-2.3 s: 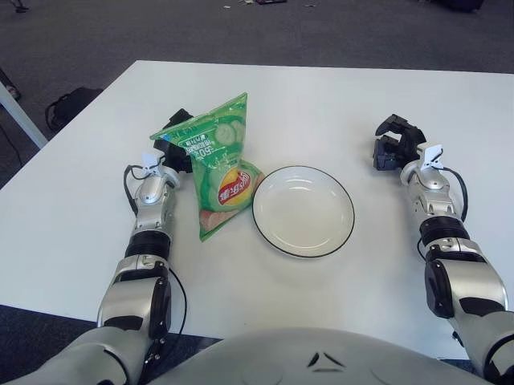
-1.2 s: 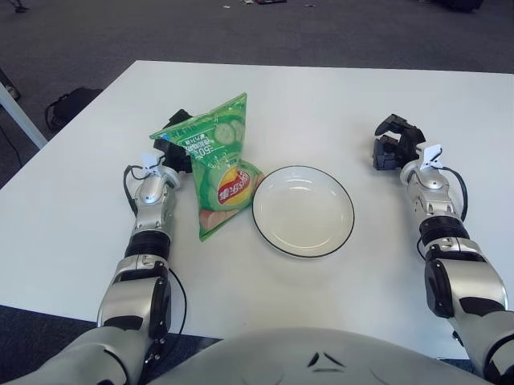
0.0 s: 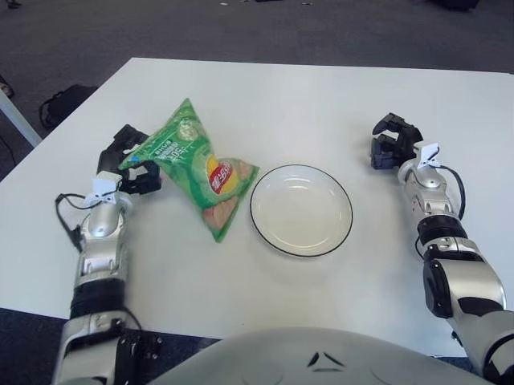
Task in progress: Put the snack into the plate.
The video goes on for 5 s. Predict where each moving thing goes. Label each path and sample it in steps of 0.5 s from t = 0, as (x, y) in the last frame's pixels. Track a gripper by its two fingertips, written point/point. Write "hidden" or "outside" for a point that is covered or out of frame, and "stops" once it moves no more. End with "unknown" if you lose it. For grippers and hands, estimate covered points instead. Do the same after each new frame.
green chip bag: (197, 168) (193, 168) (189, 168) (188, 168) (188, 169) (197, 168) (204, 168) (212, 165) (217, 161) (222, 156) (225, 155)
left gripper: (149, 163)/(151, 140) (150, 168)/(144, 142) (150, 171)/(129, 120) (151, 174)/(114, 101) (154, 179)/(111, 89) (166, 184)/(155, 95) (176, 196)/(194, 121) (190, 195)/(216, 130) (199, 195)/(227, 139) (204, 193)/(234, 147) (205, 193)/(232, 156)

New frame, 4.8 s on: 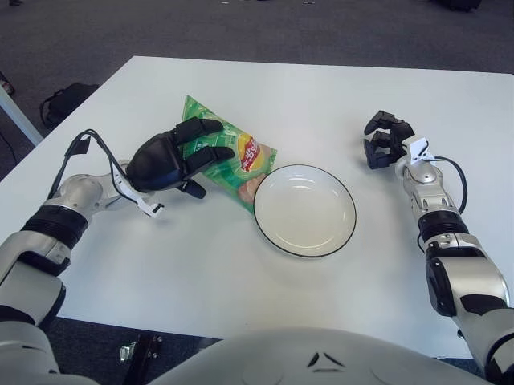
green chip bag: (225, 155) (225, 156) (222, 156) (222, 155) (213, 145) (195, 135) (166, 124) (170, 122) (176, 114) (181, 122) (186, 141)
left gripper: (205, 195)/(234, 154) (205, 189)/(227, 160) (202, 182)/(224, 160) (202, 181)/(224, 160) (196, 164)/(215, 143) (192, 146)/(206, 124) (190, 127)/(199, 103) (188, 112)/(197, 87) (190, 100)/(200, 77) (195, 98)/(206, 77) (201, 93)/(211, 71)

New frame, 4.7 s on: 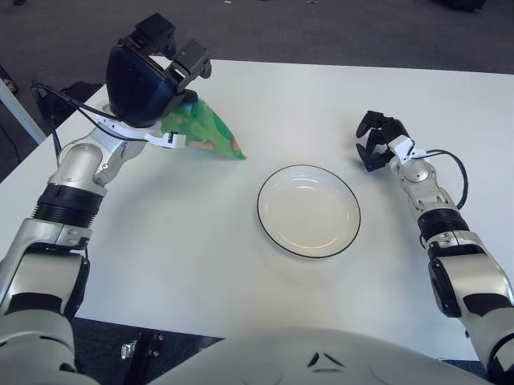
green chip bag: (184, 128) (188, 150) (183, 152) (186, 152) (186, 152) (186, 152) (185, 152) (187, 149) (194, 144) (197, 143) (198, 141)
left gripper: (197, 96)/(207, 76) (204, 91)/(214, 68) (209, 78)/(218, 54) (212, 108)/(222, 86) (207, 138)/(198, 106) (212, 144)/(191, 96) (211, 152)/(183, 103) (215, 149)/(184, 107) (222, 145)/(190, 108) (223, 144)/(195, 110) (218, 143)/(198, 111)
right gripper: (357, 144)/(357, 137) (355, 144)/(357, 138) (352, 144)/(354, 137) (353, 146)/(356, 140) (353, 147)/(354, 140) (353, 147)/(354, 141) (352, 147)/(354, 141) (351, 149)/(352, 143) (352, 151)/(352, 146) stops

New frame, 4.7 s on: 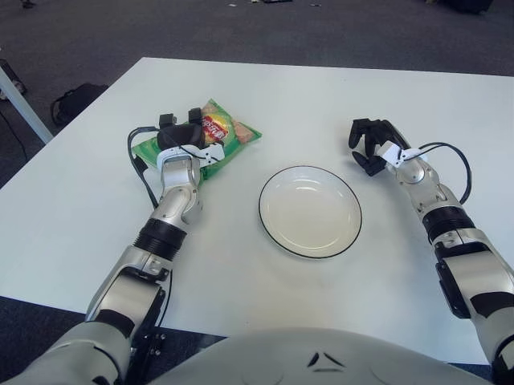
green chip bag: (198, 143) (198, 140) (197, 136) (195, 133) (190, 128) (192, 144) stops
left gripper: (222, 144)/(197, 111) (215, 142)/(198, 110) (208, 139)/(200, 109) (201, 135)/(200, 107) (198, 115)/(202, 95) (211, 94)/(213, 71) (220, 92)/(224, 68) (222, 101)/(226, 77) (214, 120)/(210, 93) (214, 135)/(198, 93) (216, 148)/(194, 99)

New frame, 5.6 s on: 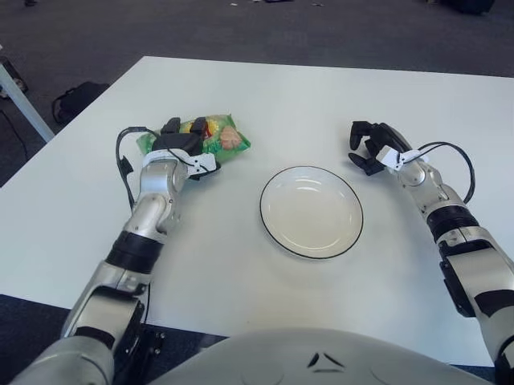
green chip bag: (195, 141) (195, 137) (194, 135) (190, 133) (194, 117) (205, 91) (249, 100) (301, 155) (309, 173) (302, 189) (295, 205)
left gripper: (220, 165)/(202, 119) (220, 158)/(205, 115) (217, 153)/(204, 113) (209, 148)/(202, 111) (211, 130)/(212, 93) (221, 103)/(228, 64) (254, 120)/(271, 70) (284, 166)/(324, 128) (290, 184)/(334, 153) (281, 206)/(335, 175) (272, 228)/(336, 197)

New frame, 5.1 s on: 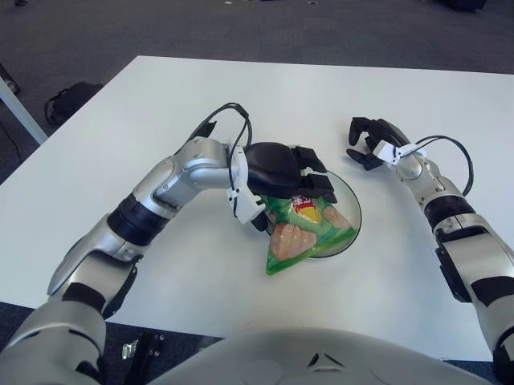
left gripper: (271, 233)/(336, 201) (262, 239)/(342, 198) (258, 240)/(347, 190) (244, 221)/(317, 144) (231, 201)/(288, 100) (201, 167)/(233, 65) (196, 150)/(195, 69) (201, 140)/(189, 103) (202, 138)/(197, 123) (204, 141)/(205, 132) (206, 144)/(211, 139)
right gripper: (346, 150)/(352, 145) (346, 149)/(352, 145) (347, 148)/(353, 144) (347, 149)/(352, 146) (347, 152)/(352, 149) (347, 153)/(352, 150) (346, 153)/(351, 150) (351, 149)/(357, 146) (357, 145)/(362, 142) (359, 142)/(364, 140) (361, 140)/(366, 138)

